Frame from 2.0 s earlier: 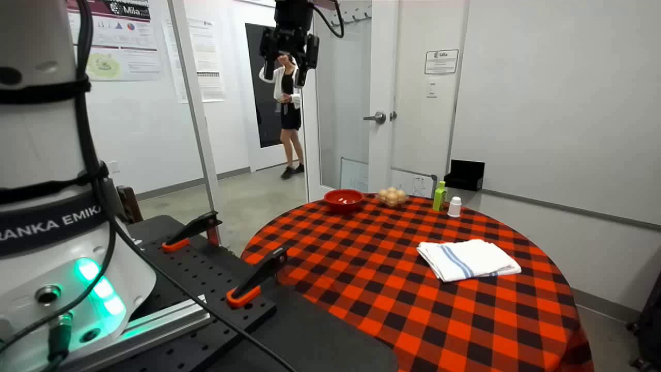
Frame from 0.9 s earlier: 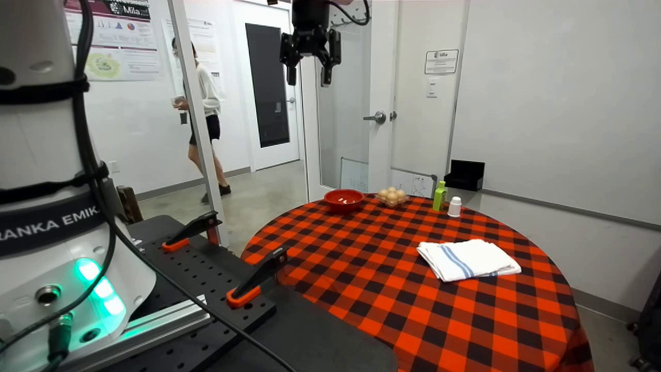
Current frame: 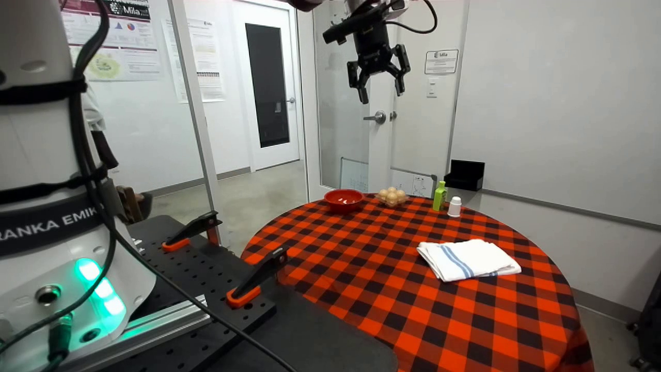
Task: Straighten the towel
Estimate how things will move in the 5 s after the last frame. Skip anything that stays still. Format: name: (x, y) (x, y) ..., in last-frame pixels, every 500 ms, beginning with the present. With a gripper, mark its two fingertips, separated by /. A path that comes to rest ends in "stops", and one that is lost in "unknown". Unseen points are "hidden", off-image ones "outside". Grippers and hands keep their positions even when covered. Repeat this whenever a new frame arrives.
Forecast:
gripper: (401, 96)/(369, 104) (427, 135)/(393, 145) (447, 185)/(412, 193) (459, 216)/(424, 221) (447, 233)/(413, 233) (438, 242)/(406, 244) (451, 232)/(420, 236) (441, 261)/(410, 264) (440, 267)/(422, 269) (433, 270)/(433, 270) (440, 268)/(429, 270)

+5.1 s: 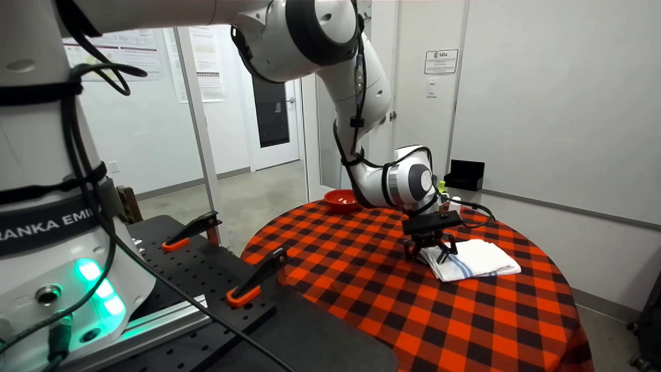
gripper: (441, 268)/(428, 270) (437, 269)/(436, 269) (444, 267)/(427, 270) (449, 263)/(419, 268) (466, 241)/(441, 245) (457, 237)/(451, 238) (450, 243)/(445, 244) (457, 245)/(432, 247) (447, 251)/(432, 252) (435, 254)/(434, 254) (449, 219)/(448, 219)

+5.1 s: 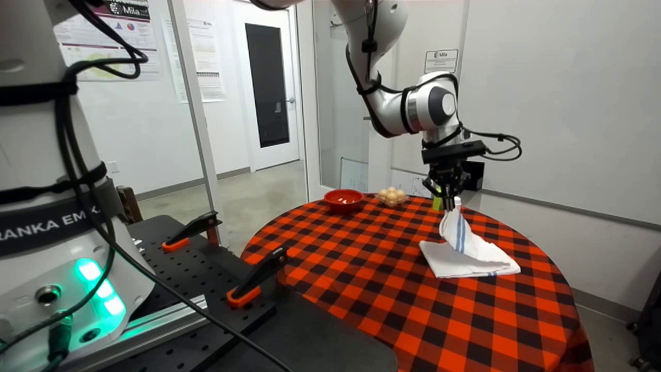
white towel with blue stripes: (468, 251) (466, 235) (461, 217) (442, 222) (423, 227) (406, 230) (387, 233) (369, 242) (365, 249) (364, 253) (362, 257)
gripper: (451, 211)/(450, 212) (458, 164)/(456, 164) (469, 105)/(467, 106) (431, 76)/(429, 76) (372, 101)/(371, 101) (341, 124)/(339, 123) (312, 140)/(311, 139) (287, 164)/(286, 163) (276, 192)/(275, 192) (263, 209)/(262, 208) (271, 227)/(270, 227)

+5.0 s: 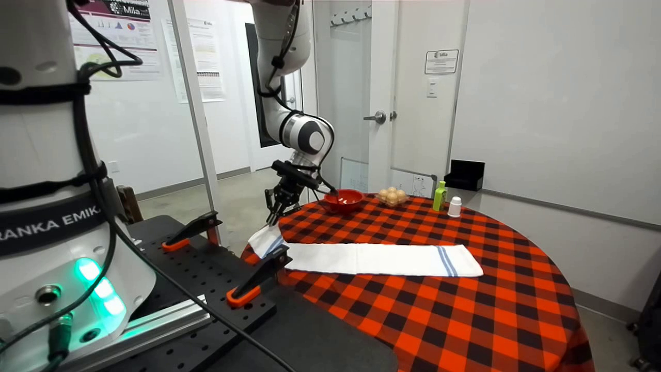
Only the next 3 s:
gripper: (271, 227)/(270, 227) (278, 232)/(272, 229) (272, 228)/(272, 228) (312, 210)/(309, 209) (339, 198)/(335, 197) (352, 165)/(329, 162) (363, 129)/(325, 125)

